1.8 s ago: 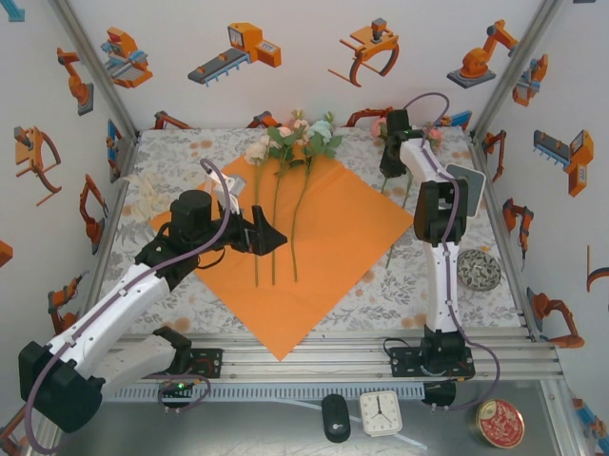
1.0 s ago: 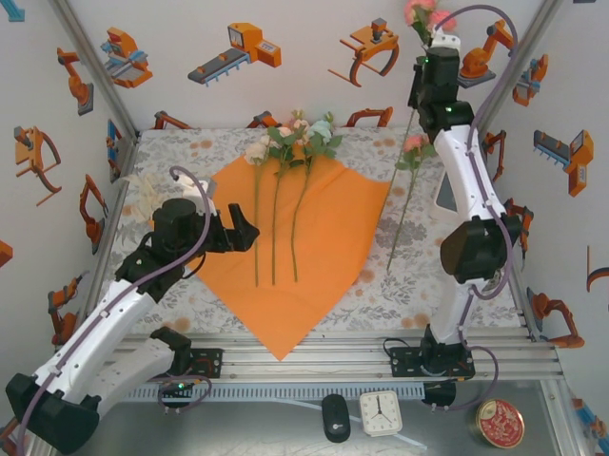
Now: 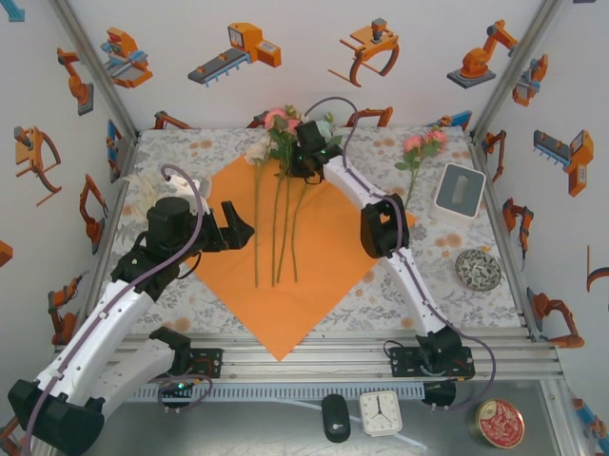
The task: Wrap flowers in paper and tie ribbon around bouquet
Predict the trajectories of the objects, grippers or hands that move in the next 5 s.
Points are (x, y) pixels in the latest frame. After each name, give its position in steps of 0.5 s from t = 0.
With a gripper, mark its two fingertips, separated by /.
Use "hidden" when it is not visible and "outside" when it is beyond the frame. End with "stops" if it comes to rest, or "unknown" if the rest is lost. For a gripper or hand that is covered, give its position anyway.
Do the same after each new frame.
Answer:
pink flower stem: (410, 193) (410, 193) (410, 193) (410, 193) (409, 193) (392, 125) (296, 169) (299, 198) stops
robot's left gripper: (221, 230)/(249, 229) (238, 230)/(263, 232) (274, 240)/(292, 251) (273, 235)/(293, 246) (267, 234)/(289, 244) (222, 226)/(251, 228) (221, 229)/(250, 229) (222, 233)/(251, 233) (220, 235)/(249, 233) (204, 255)/(232, 244) (210, 293)/(237, 279)
robot's right gripper: (290, 175)/(291, 175) (329, 132)/(338, 134) (422, 173)/(432, 176) (412, 181)/(418, 183) (414, 181)/(414, 181) (396, 99)/(396, 99) (292, 164)/(292, 164) (299, 183)/(299, 183) (299, 167)/(310, 168) (327, 266)/(340, 272) (322, 298)/(337, 308)

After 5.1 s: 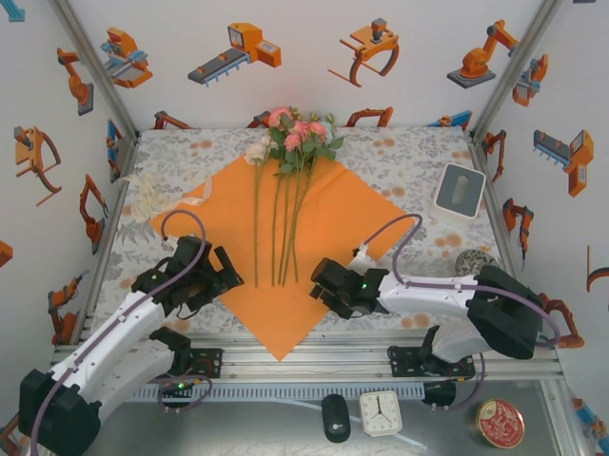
pink flower stem: (286, 188) (288, 189) (290, 189) (290, 189) (291, 190) (292, 190) (290, 190) (290, 190) (291, 191) (292, 192) (297, 201)
pink flower stem: (299, 198) (301, 196) (302, 195) (303, 195) (304, 195) (304, 196) (303, 196) (303, 196) (304, 197) (304, 197) (309, 205)
white flower stem: (257, 207) (259, 208) (261, 209) (262, 209) (263, 210) (264, 211) (262, 210) (262, 210) (263, 211) (263, 212) (270, 226)
peach flower stem: (279, 193) (281, 193) (282, 194) (283, 194) (284, 195) (284, 195) (282, 195) (282, 195) (283, 196) (283, 197) (288, 208)
pale blue flower stem: (305, 190) (307, 190) (308, 190) (308, 190) (309, 191) (310, 191) (308, 191) (308, 191) (309, 191) (310, 191) (316, 199)
robot's left gripper: (211, 297)/(238, 282) (216, 297)/(245, 288) (250, 297)/(274, 315) (254, 287)/(263, 317) (267, 289)/(271, 302) (271, 289)/(271, 289) (267, 288)/(267, 288) (269, 289)/(269, 289) (262, 285)/(278, 306) (261, 287)/(274, 302) (284, 313)/(284, 313)
robot's right gripper: (317, 297)/(331, 306) (323, 293)/(323, 293) (336, 272)/(336, 272) (338, 272)/(338, 272) (334, 266)/(346, 278) (352, 257)/(379, 247) (319, 312)/(323, 282) (316, 297)/(320, 273) (331, 291)/(331, 291) (326, 293)/(326, 293) (339, 300)/(339, 300)

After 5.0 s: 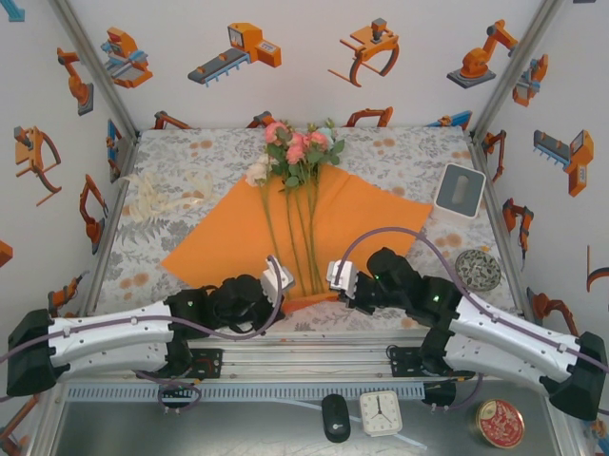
robot's left gripper: (284, 312)/(284, 312) (277, 281)/(277, 281) (276, 274)/(276, 274) (269, 277)/(270, 277) (258, 273)/(269, 276) (267, 293)/(279, 298) (263, 288)/(275, 291) (253, 293)/(265, 295) (259, 294)/(273, 296) (257, 301)/(271, 303) (223, 274)/(235, 267)
robot's right gripper: (339, 300)/(339, 300) (336, 269)/(336, 269) (340, 267)/(353, 255) (326, 273)/(335, 273) (329, 289)/(337, 290) (325, 288)/(335, 288) (323, 289)/(334, 289) (323, 286)/(335, 284) (319, 289)/(332, 287) (340, 290)/(354, 289) (305, 269)/(319, 265)

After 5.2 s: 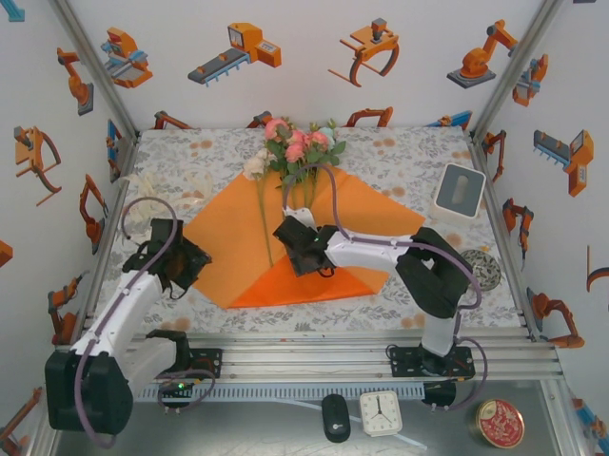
orange wrapping paper: (291, 240) (293, 238) (295, 238) (293, 238) (291, 238) (292, 239) (295, 239) (302, 239) (310, 238) (316, 236) (317, 236)
robot's left gripper: (196, 275)/(206, 263) (160, 276)/(173, 255) (185, 253)/(194, 240) (206, 272)/(220, 254) (161, 278)/(181, 256) (163, 261)/(186, 243) (182, 257)/(196, 246) (207, 262)/(215, 254) (235, 249)/(235, 249) (249, 237)/(249, 237) (259, 230)/(259, 230)
robot's right gripper: (307, 268)/(321, 263) (303, 263)/(316, 259) (303, 263)/(316, 259) (302, 262)/(316, 259) (302, 262)/(315, 259) (303, 263)/(316, 260) (304, 264)/(317, 260) (304, 263)/(317, 260) (302, 263)/(318, 260) (291, 279)/(308, 273) (271, 297)/(293, 288)

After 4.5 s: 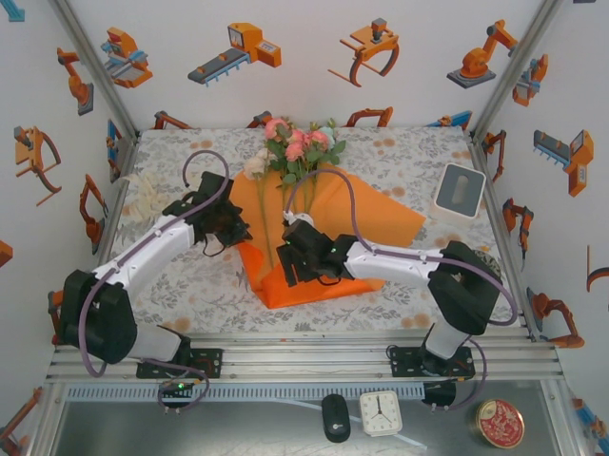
robot's left gripper: (249, 237)/(249, 237) (259, 230)/(259, 230) (273, 232)/(276, 230) (217, 195)/(236, 182) (251, 213)/(255, 211) (257, 212)/(261, 210) (238, 197)/(242, 195) (259, 230)/(259, 230) (246, 240)/(246, 240) (231, 190)/(232, 190) (256, 218)/(263, 216)
robot's right gripper: (291, 279)/(308, 273) (271, 297)/(292, 288) (274, 287)/(274, 287) (286, 293)/(286, 293) (282, 286)/(295, 285) (269, 262)/(275, 261) (277, 292)/(280, 291) (274, 270)/(275, 270) (277, 295)/(277, 295) (278, 298)/(279, 298) (304, 248)/(326, 250)

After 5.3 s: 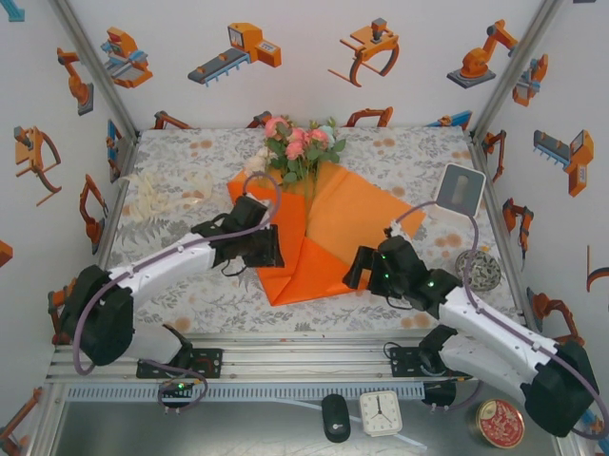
orange wrapping paper: (317, 234) (316, 234) (314, 232) (308, 230) (297, 229) (294, 228) (293, 225) (290, 224) (289, 224) (288, 223) (284, 228)
robot's left gripper: (273, 264)/(281, 264) (288, 275)/(295, 276) (288, 278)/(296, 279) (290, 280)/(298, 280) (291, 279)/(298, 279) (292, 279)/(300, 278) (293, 278)/(301, 276) (291, 270)/(299, 265) (284, 254)/(295, 244) (293, 262)/(293, 262) (286, 279)/(286, 279)
robot's right gripper: (347, 282)/(373, 288) (347, 276)/(367, 287) (356, 286)/(356, 286) (332, 273)/(332, 273) (304, 281)/(318, 273) (311, 286)/(329, 279) (307, 293)/(320, 284) (310, 297)/(318, 291) (308, 297)/(314, 291) (306, 300)/(317, 290) (309, 267)/(320, 264)

